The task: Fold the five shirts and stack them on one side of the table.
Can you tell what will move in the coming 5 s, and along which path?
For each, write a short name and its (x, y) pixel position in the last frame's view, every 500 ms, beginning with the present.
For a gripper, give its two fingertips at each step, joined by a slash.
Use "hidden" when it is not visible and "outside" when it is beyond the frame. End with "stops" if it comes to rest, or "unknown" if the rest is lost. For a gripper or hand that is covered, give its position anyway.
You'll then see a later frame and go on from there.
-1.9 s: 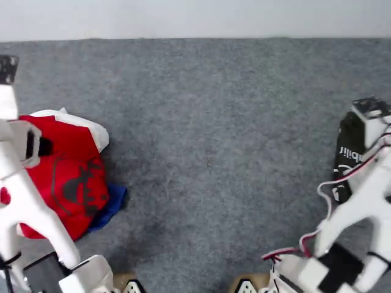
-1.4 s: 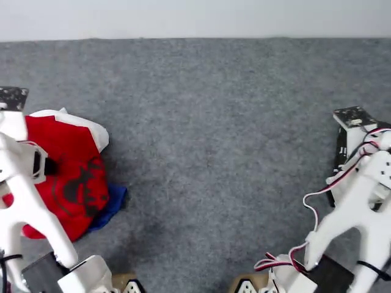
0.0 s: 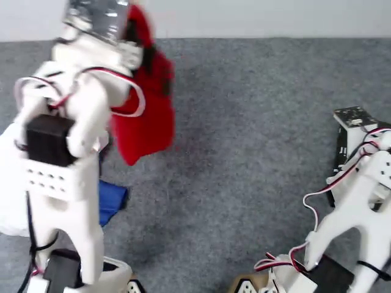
red shirt: (141, 92) (176, 132) (189, 186) (185, 186) (182, 186) (182, 186) (184, 185) (187, 186) stops
left gripper: (127, 26)/(134, 22) (148, 90)/(155, 88) (136, 170)/(142, 168) (124, 168)/(130, 166) (114, 166)/(120, 163) (111, 166)/(118, 163) (105, 155)/(119, 150) (142, 139)/(159, 136) (194, 144)/(209, 144) (209, 149)/(221, 150) (212, 147)/(220, 149)
right gripper: (346, 197)/(358, 192) (327, 192)/(341, 190) (302, 187)/(319, 186) (271, 184)/(288, 181) (245, 182)/(261, 178) (243, 186)/(252, 184) (261, 170)/(268, 169) (276, 183)/(282, 182) (278, 198)/(285, 195) stops

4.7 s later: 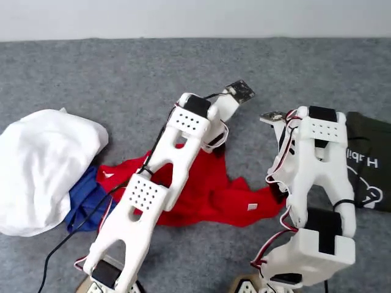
red shirt: (188, 187) (187, 184) (192, 159) (201, 110) (206, 94) (205, 115) (200, 160) (195, 195) stops
left gripper: (212, 151)/(222, 152) (213, 145)/(219, 146) (181, 66)/(188, 67) (128, 20)/(137, 20) (76, 2)/(85, 1) (62, 26)/(71, 26) (106, 88)/(114, 89) (140, 137)/(147, 138) (134, 135)/(140, 135) (128, 132)/(134, 132) (123, 131)/(129, 131)
right gripper: (279, 200)/(285, 197) (279, 200)/(285, 197) (292, 146)/(299, 145) (316, 87)/(323, 84) (344, 62)/(351, 60) (349, 83)/(356, 82) (318, 140)/(325, 137) (292, 185)/(299, 182) (287, 188)/(300, 183) (272, 204)/(288, 198) (241, 238)/(255, 231)

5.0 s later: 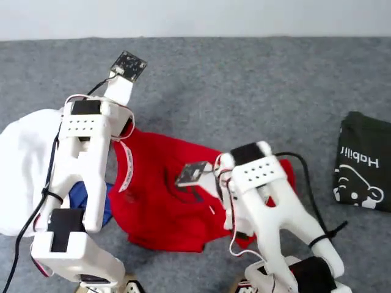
red shirt: (192, 194) (192, 194) (192, 194) (188, 190) (188, 183) (194, 160) (201, 140) (208, 127) (214, 118) (216, 127) (218, 137)
left gripper: (123, 131)/(129, 131) (123, 131)/(129, 131) (123, 129)/(129, 129) (122, 121)/(128, 121) (126, 105)/(132, 105) (128, 71)/(134, 72) (132, 45)/(139, 46) (141, 29)/(148, 31) (148, 22)/(155, 24) (148, 48)/(155, 50) (148, 74)/(155, 75)
right gripper: (241, 238)/(255, 231) (234, 250)/(247, 242) (234, 244)/(241, 240) (240, 226)/(246, 222) (261, 178)/(267, 174) (281, 115)/(287, 111) (291, 80)/(297, 77) (301, 63)/(306, 60) (308, 54)/(313, 51) (307, 73)/(312, 71) (306, 93)/(311, 90)

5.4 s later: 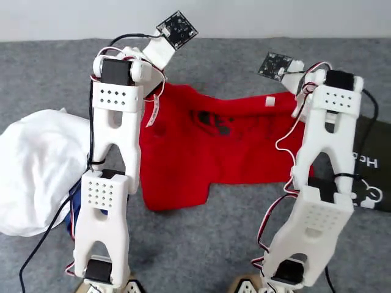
red shirt: (220, 144) (221, 149) (222, 153) (223, 157) (223, 158) (223, 158) (223, 158) (222, 156) stops
left gripper: (148, 95)/(155, 96) (151, 123)/(158, 124) (153, 151)/(160, 151) (146, 180)/(158, 182) (138, 162)/(152, 161) (148, 140)/(162, 139) (158, 122)/(171, 123) (154, 115)/(161, 115) (166, 119)/(176, 121) (156, 113)/(164, 114) (125, 98)/(134, 97)
right gripper: (305, 109)/(310, 106) (308, 127)/(314, 125) (311, 145)/(317, 143) (320, 152)/(330, 148) (302, 147)/(317, 143) (294, 137)/(309, 133) (292, 127)/(305, 125) (294, 125)/(303, 123) (291, 133)/(302, 131) (293, 126)/(304, 124) (274, 131)/(284, 128)

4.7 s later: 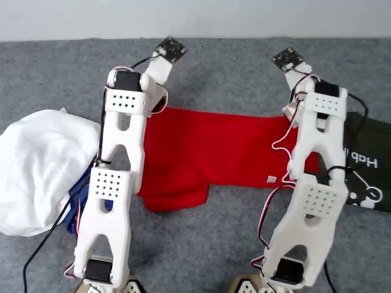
left gripper: (152, 111)/(159, 112) (107, 90)/(117, 88) (44, 116)/(53, 110) (20, 131)/(29, 126) (17, 132)/(27, 127) (18, 132)/(27, 127) (20, 134)/(29, 129) stops
right gripper: (294, 123)/(304, 121) (260, 136)/(270, 133) (208, 150)/(217, 146) (175, 171)/(183, 166) (177, 180)/(184, 176) (189, 169)/(195, 165) (204, 153)/(211, 150) (193, 151)/(199, 148) (177, 143)/(183, 139) (173, 142)/(179, 138) (157, 149)/(163, 146)

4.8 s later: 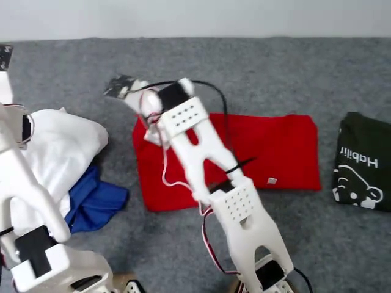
red shirt: (222, 155) (222, 155) (222, 155) (222, 156) (222, 156) (222, 156) (223, 156) (225, 154) (229, 151) stops
left gripper: (21, 135)/(31, 130) (22, 135)/(31, 130) (22, 135)/(31, 130) (22, 135)/(31, 130) (13, 138)/(22, 133) (7, 140)/(16, 135) (3, 143)/(11, 138) (1, 145)/(8, 141) stops
right gripper: (159, 143)/(166, 139) (153, 159)/(160, 156) (181, 167)/(188, 164) (208, 175)/(215, 172) (177, 171)/(186, 165) (162, 201)/(174, 192) (155, 213)/(166, 205) (162, 193)/(168, 188) (170, 170)/(177, 165) (178, 159)/(185, 154) (185, 147)/(194, 143)

